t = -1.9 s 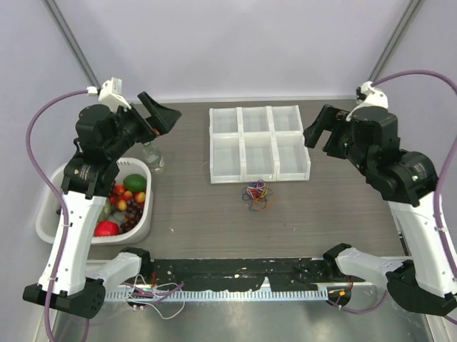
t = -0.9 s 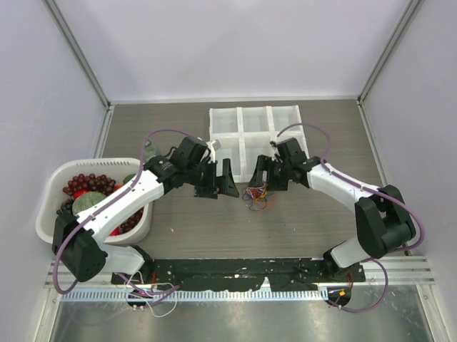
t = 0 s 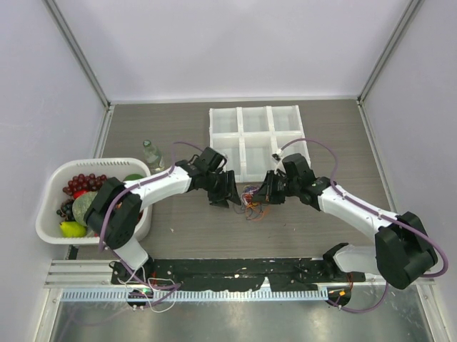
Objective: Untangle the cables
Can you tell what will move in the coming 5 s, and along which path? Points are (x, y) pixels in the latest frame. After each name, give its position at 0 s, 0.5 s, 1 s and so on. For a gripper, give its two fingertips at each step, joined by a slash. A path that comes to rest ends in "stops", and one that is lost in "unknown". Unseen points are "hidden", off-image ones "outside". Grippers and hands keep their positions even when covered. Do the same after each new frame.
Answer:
multicoloured cable bundle: (253, 199) (255, 198) (257, 197) (257, 199) (260, 198) (276, 198) (313, 200) (337, 200) (344, 199) (349, 194) (353, 190)
orange cable: (254, 204) (257, 203) (258, 204) (257, 200) (233, 171) (214, 136) (222, 123) (212, 125) (186, 139) (155, 144) (159, 165)
black cable: (250, 200) (253, 199) (255, 199) (255, 200) (256, 199) (271, 197) (308, 198) (335, 200) (343, 200) (348, 196) (351, 192)
orange cable: (252, 198) (256, 198) (258, 198) (258, 199) (260, 200) (276, 198) (312, 197) (336, 197) (343, 196) (348, 192) (351, 189)
robot's left gripper: (229, 206)/(240, 203) (243, 203)/(251, 201) (251, 208)/(251, 208) (253, 203)/(253, 203) (252, 123)/(252, 123) (152, 51)/(152, 51) (144, 47)/(144, 47) (113, 49)/(114, 49) (61, 58)/(62, 58) (26, 75)/(26, 75) (161, 112)/(161, 112)
robot's right gripper: (253, 200)/(254, 200) (255, 198)/(256, 198) (256, 196)/(257, 196) (249, 199)/(258, 203) (252, 201)/(262, 205) (268, 202)/(278, 205) (313, 195)/(328, 206) (337, 195)/(353, 208) (339, 191)/(355, 204) (342, 187)/(358, 199) (346, 165)/(365, 178)

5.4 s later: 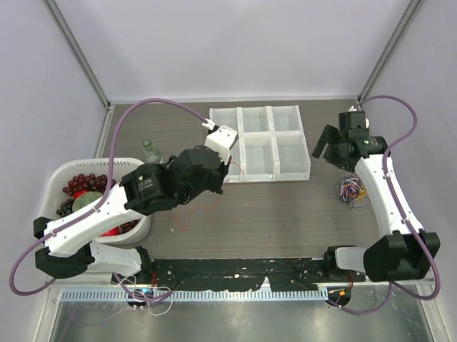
orange cable: (204, 201) (197, 208) (194, 212) (193, 213) (196, 214) (213, 185) (239, 126) (256, 108) (263, 124) (262, 144) (253, 156)
robot's left gripper: (226, 169)/(226, 169) (184, 203)/(184, 203) (190, 208)/(192, 208) (182, 201)/(204, 197) (174, 187)/(194, 184) (161, 182)/(181, 177) (168, 181)/(191, 176) (173, 175)/(197, 173) (176, 174)/(200, 172) stops
robot's right gripper: (317, 156)/(339, 166) (265, 176)/(285, 177) (221, 193)/(235, 197) (203, 198)/(219, 198) (212, 203)/(213, 202) (222, 177)/(222, 177) (255, 100)/(256, 100) (273, 87)/(273, 87) (276, 116)/(276, 116) (266, 129)/(266, 129) (263, 154)/(263, 154)

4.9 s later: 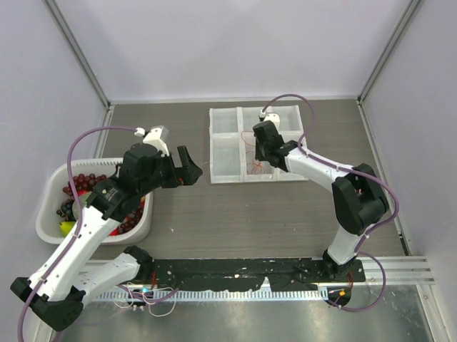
multicoloured cable bundle: hidden hidden (353, 190) (353, 190) (353, 190) (349, 194) (326, 206) (280, 213) stops
black cable: hidden hidden hidden hidden (351, 192) (348, 196) (326, 206) (280, 212) stops
orange cable: hidden hidden hidden hidden hidden (347, 193) (322, 205) (276, 212) stops
robot's left gripper: (177, 173)/(201, 170) (177, 173)/(202, 171) (178, 172)/(202, 171) (180, 171)/(204, 169) (186, 170)/(210, 169) (190, 172)/(214, 172) (196, 175)/(219, 173) (209, 203)/(227, 194) (254, 214)/(271, 213) (265, 210)/(279, 214) (270, 214)/(282, 218)
robot's right gripper: (261, 153)/(261, 153) (266, 163)/(266, 163) (261, 153)/(261, 153) (258, 151)/(269, 150) (279, 137)/(294, 139) (359, 171)/(371, 181) (300, 200)/(308, 204) (259, 204)/(271, 207) (289, 204)/(302, 208) (288, 206)/(297, 209) (289, 205)/(298, 208)

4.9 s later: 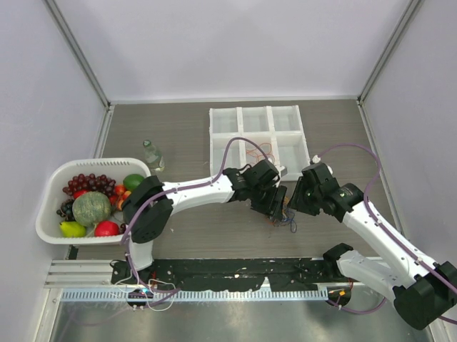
multicoloured cable bundle: (281, 212) (279, 213) (269, 220) (260, 214) (252, 201) (246, 192) (243, 191) (243, 194) (256, 215) (258, 216) (260, 215)
black cable: (281, 210) (278, 211) (270, 213) (264, 196) (259, 171) (254, 155) (250, 153) (245, 148) (240, 123) (247, 114) (221, 114)
orange cable: (278, 212) (276, 213) (268, 215) (260, 207) (250, 192) (243, 182) (241, 183) (241, 185) (255, 194) (256, 192) (241, 194)
robot's left gripper: (269, 214)/(281, 218) (278, 213)/(278, 213) (277, 207)/(277, 208) (289, 153)/(290, 153) (267, 93)/(267, 93) (255, 114)/(255, 114) (249, 119)/(249, 119) (250, 120)/(250, 120) (224, 77)/(224, 77) (210, 67)/(210, 67) (210, 67)/(210, 67)
robot's right gripper: (289, 206)/(297, 209) (290, 202)/(299, 205) (268, 203)/(279, 208) (265, 209)/(275, 214) (273, 206)/(285, 210) (281, 186)/(293, 191) (252, 168)/(262, 163) (232, 160)/(243, 153) (247, 207)/(256, 204) (257, 208)/(270, 206) (242, 172)/(256, 165)

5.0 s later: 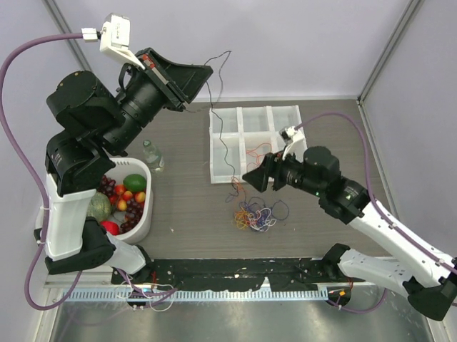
black cable: (220, 114) (226, 114) (207, 103) (199, 105) (205, 104) (197, 105) (200, 105) (196, 104) (178, 89) (158, 89) (214, 113)
orange cable: (241, 194) (243, 193) (234, 191) (228, 194) (230, 194) (222, 201) (224, 201) (224, 199) (254, 207) (262, 213) (264, 213)
robot's left gripper: (210, 67)/(210, 67) (210, 66)/(210, 66) (173, 46)/(173, 46) (179, 47)/(179, 47) (179, 47)/(179, 47) (178, 47)/(179, 47) (174, 49)/(174, 49) (174, 50)/(175, 50) (132, 35)/(132, 35) (130, 28)/(131, 27) (214, 69)/(214, 69)
robot's right gripper: (243, 176)/(257, 169) (226, 153)/(234, 148) (251, 209)/(259, 207) (238, 182)/(250, 173) (230, 188)/(240, 179) (219, 186)/(227, 178) (221, 196)/(229, 187) (218, 190)/(225, 184) (254, 208)/(254, 208) (279, 212)/(279, 212) (271, 206)/(284, 207)

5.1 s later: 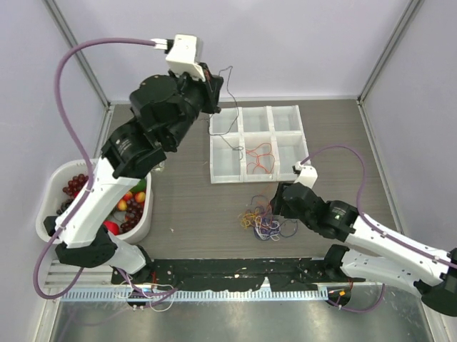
black cable: (226, 118) (228, 138) (226, 141) (228, 155) (226, 157) (226, 162) stops
orange cable: (264, 212) (263, 210) (263, 210) (263, 210) (263, 210) (263, 210) (263, 210) (263, 210) (262, 207) (256, 181) (247, 139)
robot's left gripper: (221, 78)/(221, 78) (234, 102)/(234, 102) (235, 100)/(235, 100) (235, 134)/(236, 134) (223, 145)/(223, 145) (228, 155)/(229, 155) (220, 149)/(237, 147) (226, 164)/(241, 161) (236, 178)/(252, 177) (237, 165)/(252, 169) (255, 164)/(263, 168)
robot's right gripper: (272, 203)/(286, 203) (279, 189)/(295, 190) (284, 186)/(301, 187) (286, 187)/(303, 189) (287, 187)/(304, 188) (284, 189)/(301, 190) (277, 194)/(296, 194) (271, 195)/(287, 198) (264, 196)/(264, 196) (248, 164)/(248, 164) (245, 117)/(245, 117)

